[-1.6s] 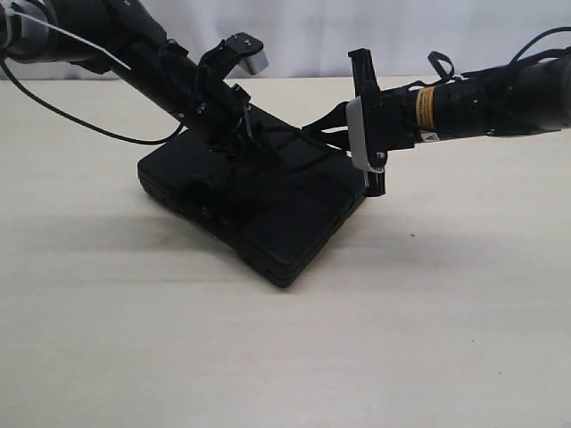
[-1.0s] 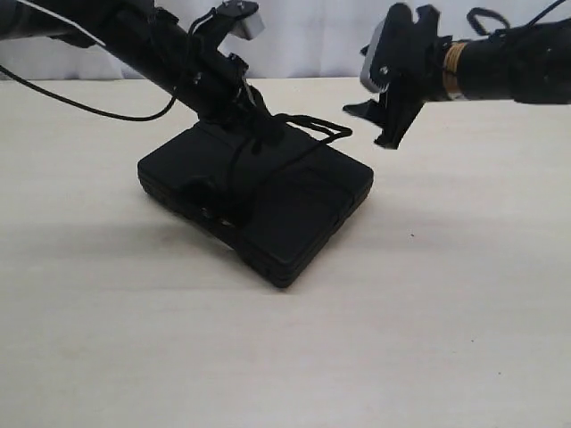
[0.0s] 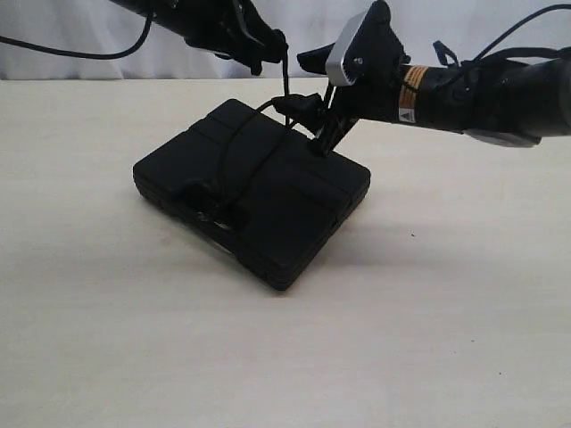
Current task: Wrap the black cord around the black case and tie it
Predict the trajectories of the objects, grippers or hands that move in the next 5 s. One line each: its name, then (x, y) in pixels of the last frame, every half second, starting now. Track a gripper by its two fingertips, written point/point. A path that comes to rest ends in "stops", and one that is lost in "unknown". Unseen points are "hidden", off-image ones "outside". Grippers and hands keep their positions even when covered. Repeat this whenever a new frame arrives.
black plastic case: (252, 192) (252, 192) (252, 192) (252, 192) (252, 192) (252, 192) (266, 197) (277, 201) (277, 200) (276, 198) (269, 194)
black cord: (259, 145) (263, 147) (267, 149) (271, 150) (276, 152) (276, 152) (291, 153) (303, 154) stops
robot's left gripper: (284, 51)/(285, 51) (285, 38)/(298, 51) (184, 99)/(201, 119) (172, 157)/(193, 172) (176, 151)/(197, 165) (174, 155)/(195, 169) (158, 176)/(181, 188) (184, 244)/(197, 246) (192, 207)/(213, 202) (191, 207)/(212, 200) (179, 173)/(182, 172)
robot's right gripper: (275, 98)/(300, 58) (269, 83)/(276, 73) (338, 53)/(341, 51) (353, 86)/(373, 78) (366, 92)/(383, 92) (364, 105)/(376, 105) (387, 95)/(390, 95) (412, 73)/(415, 74) (406, 75)/(408, 75) stops

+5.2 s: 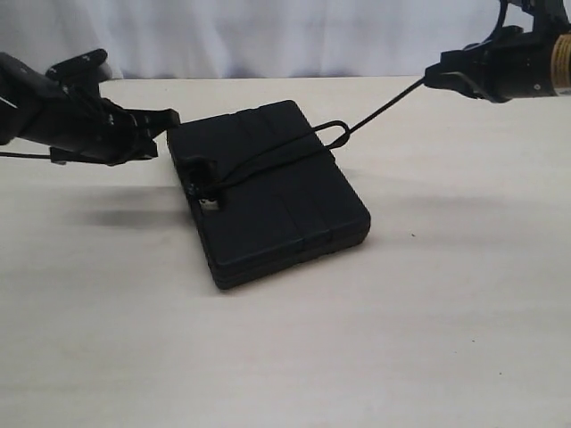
black plastic case: (266, 193) (275, 195) (277, 195) (277, 195) (277, 195) (279, 198) (216, 189) (204, 198) (197, 204) (196, 204) (191, 201)
black cord: (303, 151) (319, 156) (325, 158) (325, 158) (325, 158) (327, 160) (321, 162) (327, 178) (331, 187) (337, 184) (344, 179)
robot's left gripper: (157, 154)/(157, 154) (130, 150)/(130, 150) (186, 179)/(209, 190) (162, 174)/(179, 184) (175, 199)/(218, 211) (200, 213)/(223, 217) (146, 162)/(160, 163) (122, 179)/(135, 180) (127, 184)/(140, 185) (125, 188)/(138, 188) (122, 187)/(135, 188)
robot's right gripper: (427, 75)/(430, 76) (469, 128)/(472, 129) (476, 135)/(479, 135) (476, 135)/(479, 135) (477, 135)/(480, 135) (477, 135)/(481, 135) (509, 135)/(512, 136) (545, 188)/(549, 189) (539, 219)/(543, 220) (543, 202)/outside (557, 98)/outside

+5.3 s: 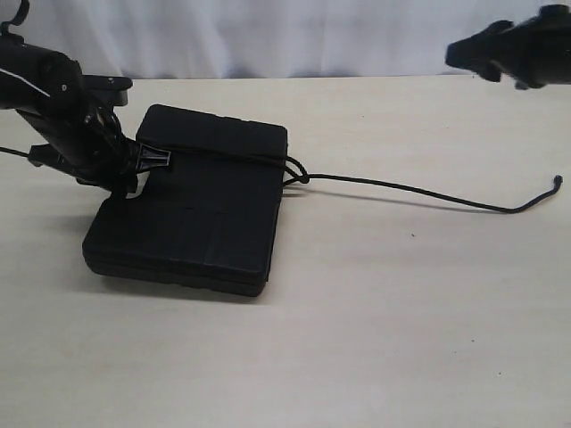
black plastic case: (191, 201) (189, 202) (189, 202) (189, 202) (182, 191) (186, 185) (205, 186) (224, 187) (231, 187) stops
black cord: (344, 179) (344, 179) (344, 179) (343, 181) (332, 162) (328, 154) (340, 154) (351, 155) (356, 155) stops
robot's left gripper: (122, 188)/(135, 188) (120, 190)/(133, 191) (120, 190)/(133, 191) (120, 189)/(133, 190) (96, 184)/(109, 184) (137, 182)/(150, 182) (153, 145)/(174, 148) (34, 170)/(34, 170) outside outside outside
robot's right gripper: (444, 54)/(473, 55) (349, 194)/(362, 175) (332, 186)/(342, 166) (339, 181)/(340, 178) (418, 201)/(419, 199) (420, 173)/(430, 165) (446, 215)/(476, 200) (510, 265)/(550, 251) outside outside outside

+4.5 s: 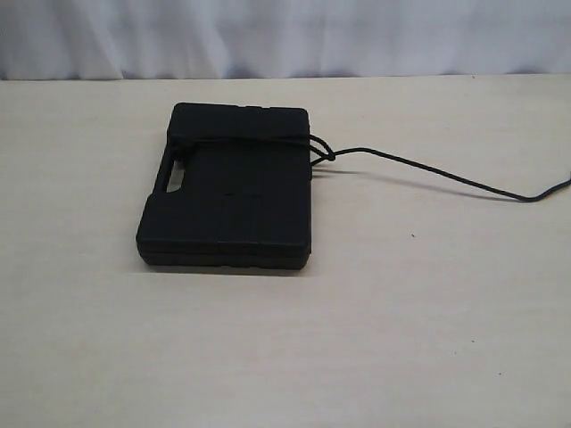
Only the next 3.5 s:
robot's right gripper: outside outside (566, 257)/outside outside stops

